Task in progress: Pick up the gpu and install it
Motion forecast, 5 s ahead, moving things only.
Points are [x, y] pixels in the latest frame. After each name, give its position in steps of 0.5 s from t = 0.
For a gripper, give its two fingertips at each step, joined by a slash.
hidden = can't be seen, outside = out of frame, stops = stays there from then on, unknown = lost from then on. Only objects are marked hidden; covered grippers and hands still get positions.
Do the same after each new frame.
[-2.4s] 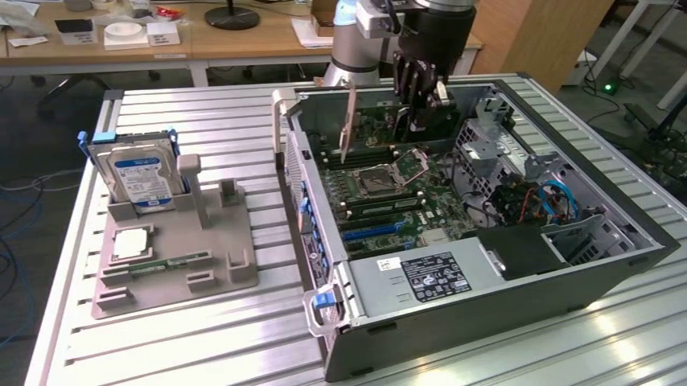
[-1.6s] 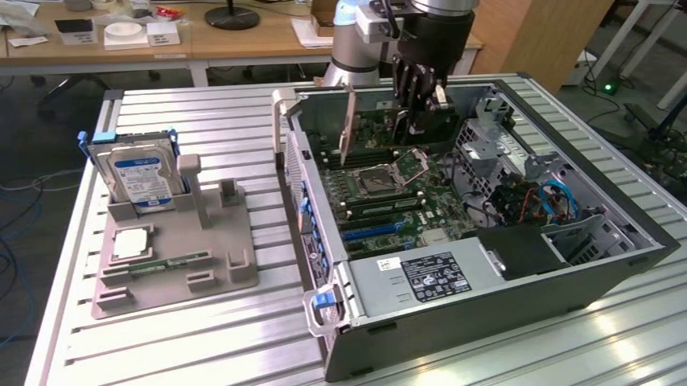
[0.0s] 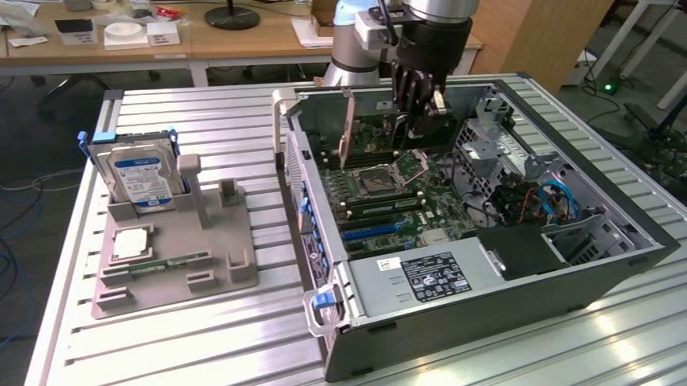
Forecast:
graphics card: [396, 132] [396, 134] [395, 136] [395, 138] [395, 139] [395, 141] [395, 143] [394, 144] stops
gripper: [402, 138]/[407, 147] [402, 140]/[407, 149] [402, 143]/[407, 151] [402, 145]/[407, 153] [402, 146]/[407, 155] [402, 147]/[407, 156] [402, 148]/[406, 157] stops

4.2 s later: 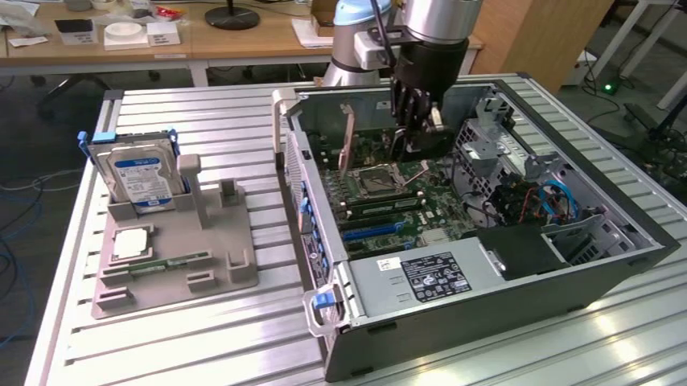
graphics card: [394, 146] [393, 147] [393, 149] [393, 150] [393, 152] [393, 153] [393, 154] [393, 155] [393, 158] [392, 161] [392, 164]
gripper: [401, 151]/[406, 160] [401, 152]/[405, 161] [401, 154]/[405, 162] [400, 155]/[405, 164] [400, 157]/[405, 166] [400, 159]/[405, 167] [400, 160]/[405, 168] [401, 161]/[405, 170] [400, 165]/[405, 174] stops

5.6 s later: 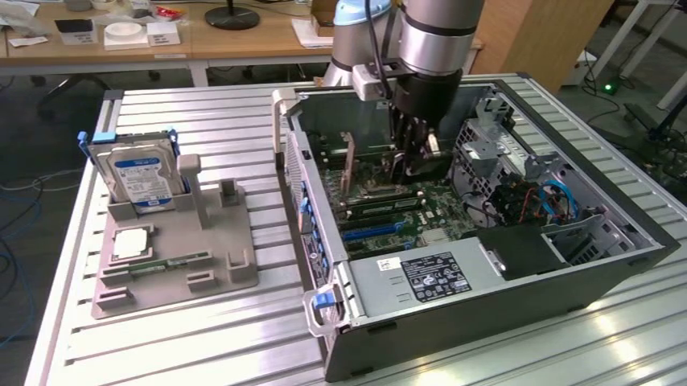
graphics card: [392, 168] [390, 171] [388, 174] [387, 178] [385, 181] [384, 183] [383, 184] [382, 187] [380, 189] stops
gripper: [401, 174]/[406, 182] [399, 177]/[404, 185] [398, 179]/[403, 187] [397, 183]/[401, 192] [395, 187]/[399, 196] [393, 188]/[397, 197] [392, 190]/[396, 198] [391, 191]/[396, 200] [388, 194]/[392, 203] stops

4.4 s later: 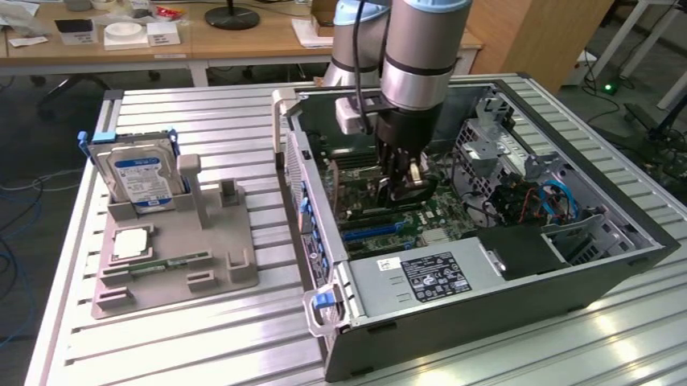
graphics card: [379, 191] [378, 193] [377, 195] [378, 197] [377, 198] [377, 198] [376, 201] stops
gripper: [387, 197]/[391, 205] [384, 198]/[388, 207] [385, 200]/[389, 209] [385, 202]/[390, 211] [385, 203]/[390, 212] [385, 204]/[389, 213] [384, 206]/[388, 215] [383, 208]/[387, 217] stops

